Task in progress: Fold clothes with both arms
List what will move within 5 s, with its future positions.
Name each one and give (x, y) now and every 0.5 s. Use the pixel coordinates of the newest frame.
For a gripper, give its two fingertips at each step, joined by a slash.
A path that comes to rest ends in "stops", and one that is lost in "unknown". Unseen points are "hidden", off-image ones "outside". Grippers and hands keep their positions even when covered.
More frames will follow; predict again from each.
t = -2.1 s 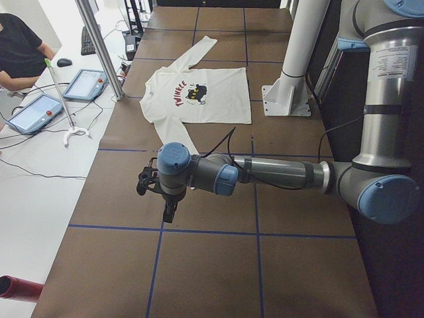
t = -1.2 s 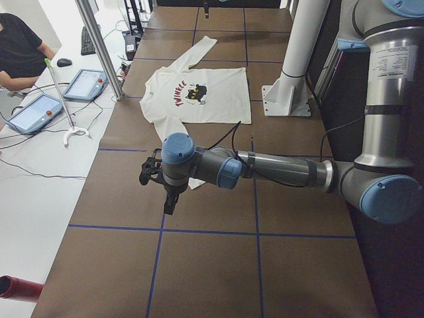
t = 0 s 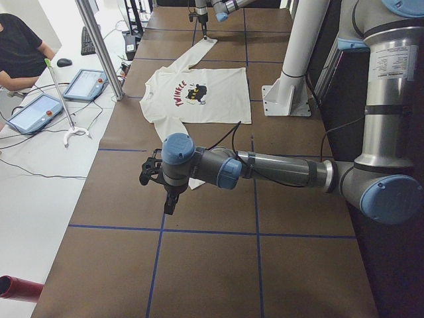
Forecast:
robot's left gripper: (171, 210)/(179, 188) (171, 210)/(179, 187) (171, 210)/(179, 187) (171, 209)/(179, 187) (171, 210)/(179, 188) (176, 195)/(184, 174) (189, 174)/(194, 157) (190, 186)/(193, 171) (189, 191)/(191, 179) (192, 190)/(193, 181) (197, 160)/(197, 160)
robot's right gripper: (206, 39)/(206, 37) (204, 37)/(204, 37) (195, 43)/(195, 43) (190, 71)/(190, 71) (192, 105)/(192, 105) (190, 118)/(191, 116) (179, 95)/(186, 91) (184, 55)/(190, 53) (187, 47)/(193, 44) stops

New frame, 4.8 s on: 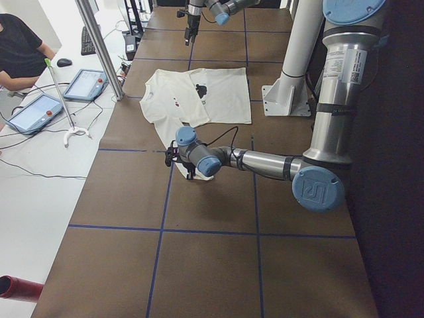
robot's left gripper: (194, 175)/(194, 175) (196, 118)/(196, 117) (192, 70)/(193, 70) (193, 63)/(193, 62) (195, 65)/(195, 56) (199, 83)/(200, 69) (199, 91)/(201, 78) (199, 93)/(200, 79) (199, 94)/(200, 80) (208, 103)/(206, 90) (242, 120)/(238, 110)
robot's right gripper: (187, 46)/(193, 43) (190, 38)/(195, 35) (195, 22)/(199, 20) (198, 19)/(202, 17) (202, 30)/(206, 28) (219, 61)/(224, 58) (238, 72)/(243, 68) (241, 72)/(246, 68) (243, 70)/(243, 69) stops

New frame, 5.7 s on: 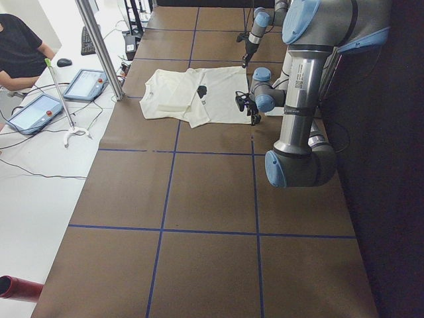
robot's left gripper: (253, 125)/(249, 116) (253, 126)/(249, 117) (252, 126)/(249, 118) (251, 125)/(250, 121) (250, 118)/(250, 118) (254, 108)/(254, 108) (255, 99)/(255, 98) (227, 95)/(227, 95) (188, 101)/(188, 101) (171, 113)/(170, 113) (167, 115)/(167, 115)
robot's right gripper: (244, 68)/(244, 68) (243, 67)/(244, 67) (243, 67)/(244, 67) (243, 67)/(244, 67) (244, 67)/(244, 67) (253, 62)/(253, 62) (250, 57)/(250, 57) (231, 63)/(231, 63) (200, 61)/(200, 61) (177, 64)/(177, 63) (174, 66)/(174, 66)

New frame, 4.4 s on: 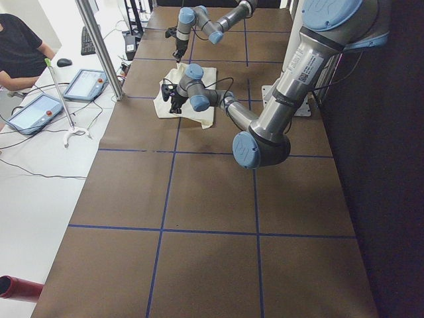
cream long-sleeve shirt: (187, 95) (187, 95) (186, 95) (186, 95) (186, 95) (186, 95) (186, 95) (186, 95) (190, 93) (205, 89) (226, 84)
robot's left gripper: (172, 112)/(172, 112) (167, 115)/(167, 115) (165, 119)/(165, 119) (165, 122)/(165, 119) (165, 121)/(165, 118) (165, 122)/(165, 119) (166, 122)/(165, 118) (166, 122)/(165, 118) (166, 122)/(165, 119) (167, 115)/(167, 112) (182, 100)/(182, 96)
robot's right gripper: (179, 63)/(179, 62) (173, 66)/(174, 66) (175, 67)/(175, 67) (172, 69)/(176, 66) (187, 71)/(192, 68) (203, 69)/(207, 66) (207, 69)/(211, 66) (209, 71)/(213, 68) (212, 70)/(213, 70) (237, 65)/(237, 64) (264, 64)/(267, 61)

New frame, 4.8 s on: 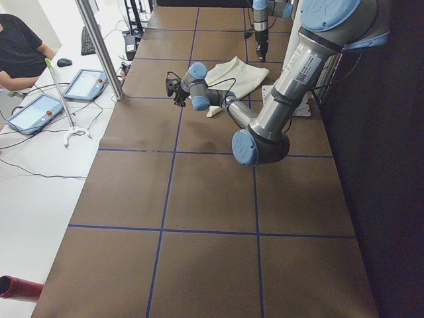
cream long-sleeve shirt: (226, 84) (226, 84) (226, 84) (226, 84) (226, 84) (220, 88) (209, 94) (198, 100) (195, 101) stops
robot's left gripper: (176, 104)/(176, 100) (203, 97)/(201, 93) (218, 108)/(216, 104) (219, 113)/(216, 109) (216, 115)/(214, 111) (212, 115)/(211, 113) (194, 114)/(194, 113) (155, 108)/(155, 107) (154, 104)/(153, 100) (170, 103)/(169, 98) (172, 103)/(170, 98)
robot's right gripper: (263, 63)/(264, 62) (247, 59)/(253, 55) (227, 53)/(235, 51) (226, 52)/(234, 50) (226, 53)/(234, 50) (226, 53)/(234, 50) (226, 53)/(234, 50) (225, 53)/(233, 51) (217, 63)/(226, 61) (219, 81)/(225, 75) (223, 89)/(224, 80)

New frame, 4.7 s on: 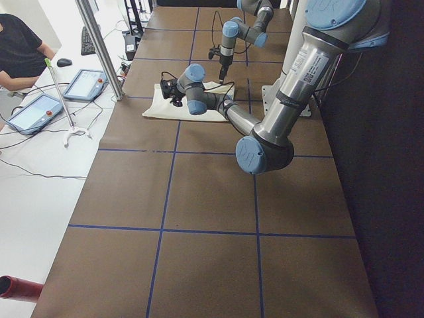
robot's left gripper: (171, 103)/(170, 98) (172, 103)/(171, 98) (172, 102)/(171, 98) (172, 100)/(171, 96) (172, 100)/(171, 96) (172, 101)/(171, 97) (172, 101)/(171, 97) (172, 101)/(171, 97) (172, 102)/(171, 98) (172, 102)/(171, 98) (180, 93)/(179, 89)
robot's right gripper: (222, 84)/(225, 76) (224, 91)/(224, 81) (227, 84)/(225, 73) (229, 81)/(228, 71) (224, 88)/(230, 82) (225, 92)/(231, 88) (226, 91)/(232, 88) (226, 91)/(232, 88) (228, 90)/(230, 89) (229, 89)/(229, 89) (230, 82)/(231, 82)

